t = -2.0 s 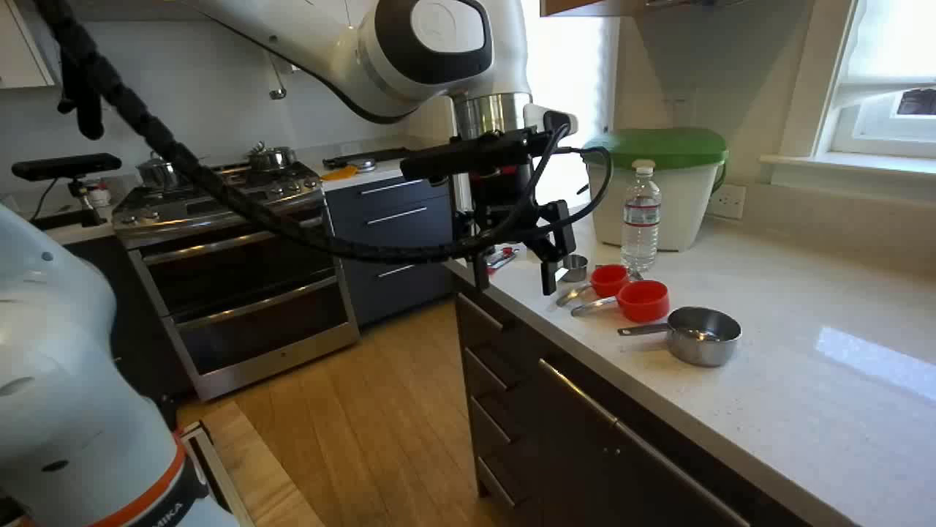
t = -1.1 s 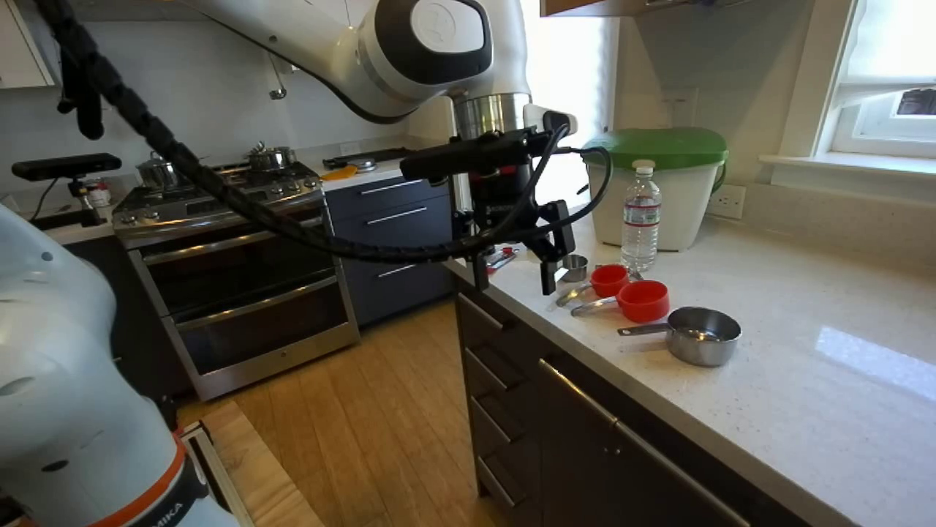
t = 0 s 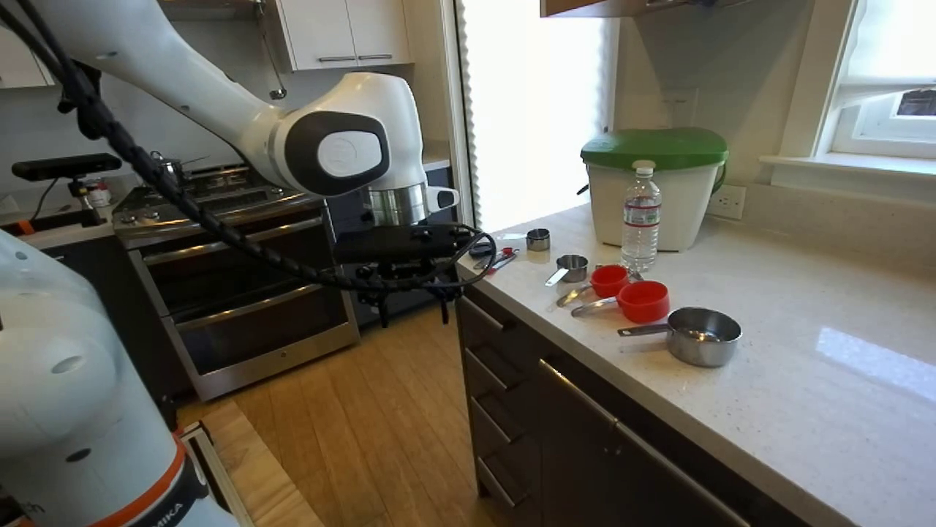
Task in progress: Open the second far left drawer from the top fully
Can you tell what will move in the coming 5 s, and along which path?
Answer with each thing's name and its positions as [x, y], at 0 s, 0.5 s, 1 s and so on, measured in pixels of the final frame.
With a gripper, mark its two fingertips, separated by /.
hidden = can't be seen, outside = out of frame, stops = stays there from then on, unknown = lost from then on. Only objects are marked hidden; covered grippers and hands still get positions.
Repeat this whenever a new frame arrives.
gripper: [445, 322]/[390, 326] [436, 296]/[384, 306] [436, 297]/[386, 309] [435, 331]/[387, 342] [433, 344]/[388, 358] [455, 315]/[418, 340] [455, 319]/[418, 345] [465, 315]/[429, 343] [462, 324]/[426, 353] [447, 332]/[414, 361] [435, 331]/[401, 359]

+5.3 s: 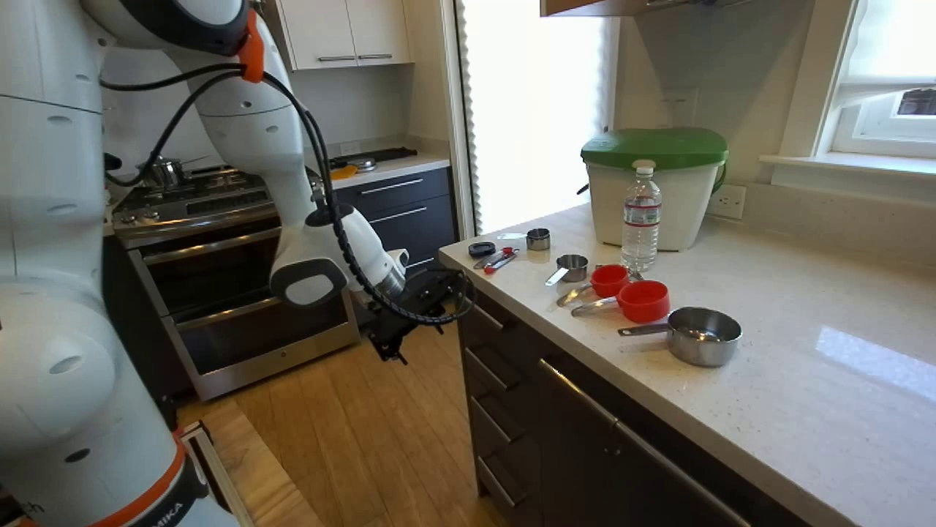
gripper: [438, 332]/[405, 359] [452, 355]/[422, 385] [455, 371]/[425, 401] [460, 365]/[432, 395] [465, 356]/[439, 385] [478, 352]/[454, 382] [485, 358]/[470, 379] [487, 363]/[476, 379] stops

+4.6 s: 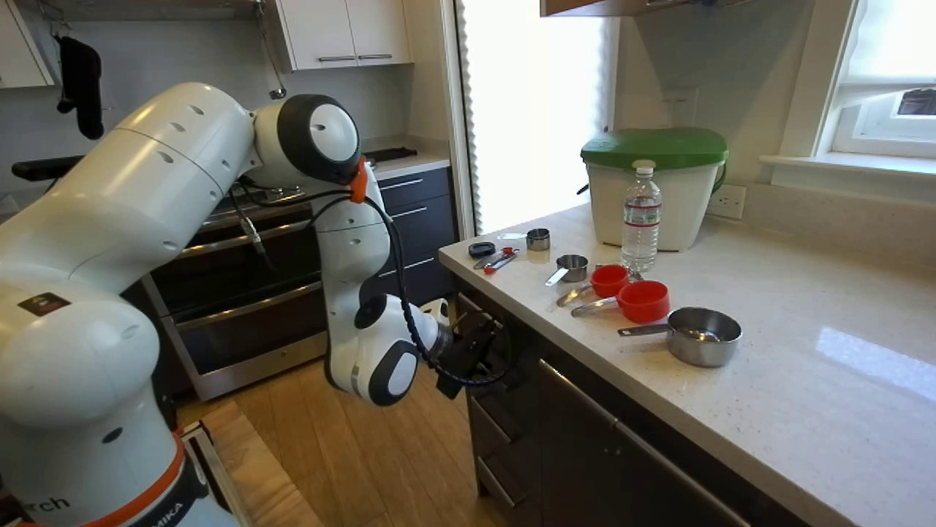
gripper: [487, 365]/[483, 371] [482, 367]/[478, 373] [479, 369]/[475, 375] [472, 395]/[466, 400] [421, 413]/[409, 422] [414, 460]/[377, 485] [414, 426]/[376, 452] [434, 390]/[401, 415] [453, 366]/[422, 392] [468, 356]/[440, 383] [476, 358]/[450, 386]

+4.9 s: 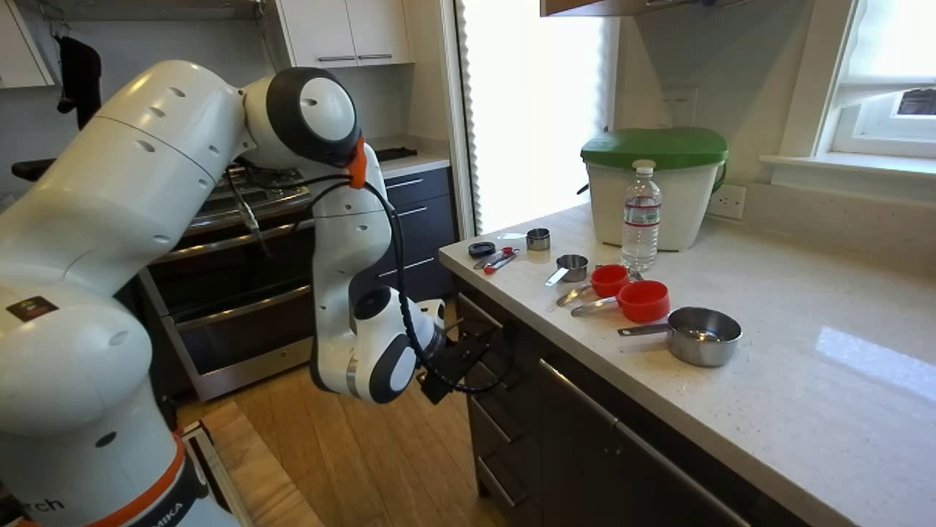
dark wooden drawer with metal handle: [497, 381] [497, 381] [497, 381] [497, 381] [497, 381] [496, 384] [496, 385] [491, 389] [476, 401] stops
gripper: [476, 358]/[449, 386] [481, 357]/[457, 386] [489, 358]/[468, 386] [491, 366]/[480, 382] [491, 368]/[487, 374] [482, 373]/[478, 379] [480, 374]/[475, 381] [469, 380]/[464, 387] [425, 411]/[416, 420] [434, 424]/[407, 452] [428, 424]/[394, 456]

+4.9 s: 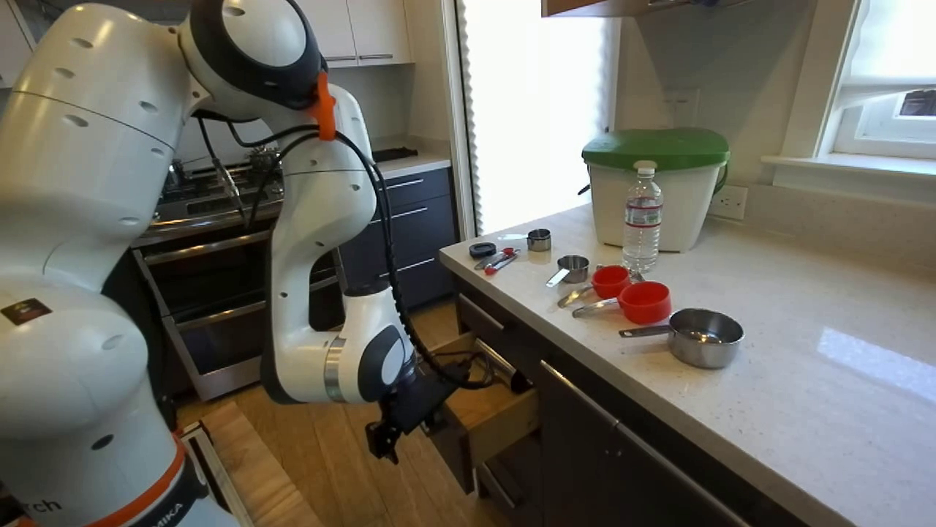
gripper: [428, 424]/[395, 457] [418, 425]/[378, 450] [408, 429]/[364, 447] [396, 426]/[351, 440] [406, 383]/[363, 396] [442, 350]/[399, 360] [457, 352]/[413, 359] [475, 355]/[433, 353] [477, 353]/[437, 349] [462, 380]/[425, 368] [447, 402]/[416, 382]

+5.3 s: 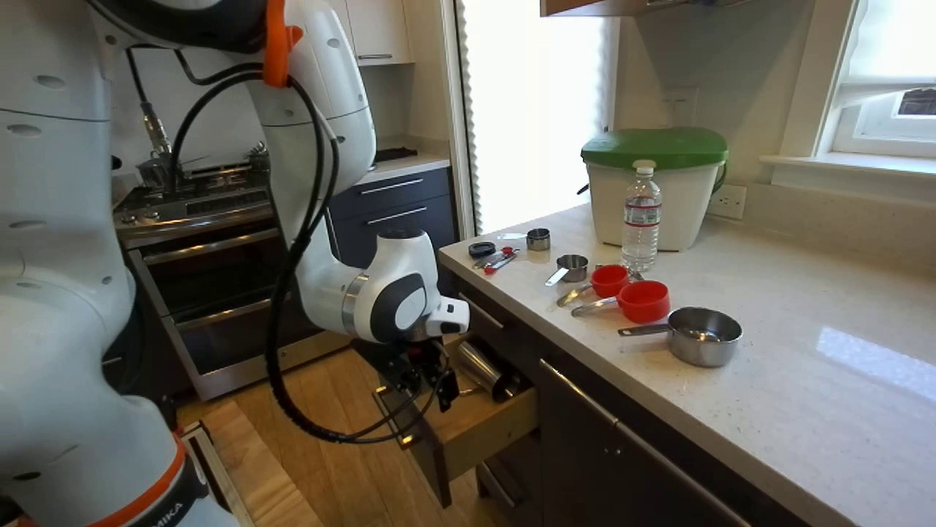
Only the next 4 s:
dark wooden drawer with metal handle: [459, 408] [456, 411] [452, 413] [447, 415] [439, 418] [432, 422] stops
gripper: [445, 407]/[417, 384] [445, 426]/[420, 402] [433, 441]/[410, 416] [417, 453]/[398, 427] [400, 469]/[382, 441] [382, 479]/[362, 452] [394, 461]/[368, 435] [422, 379]/[386, 360] [411, 342]/[364, 322]

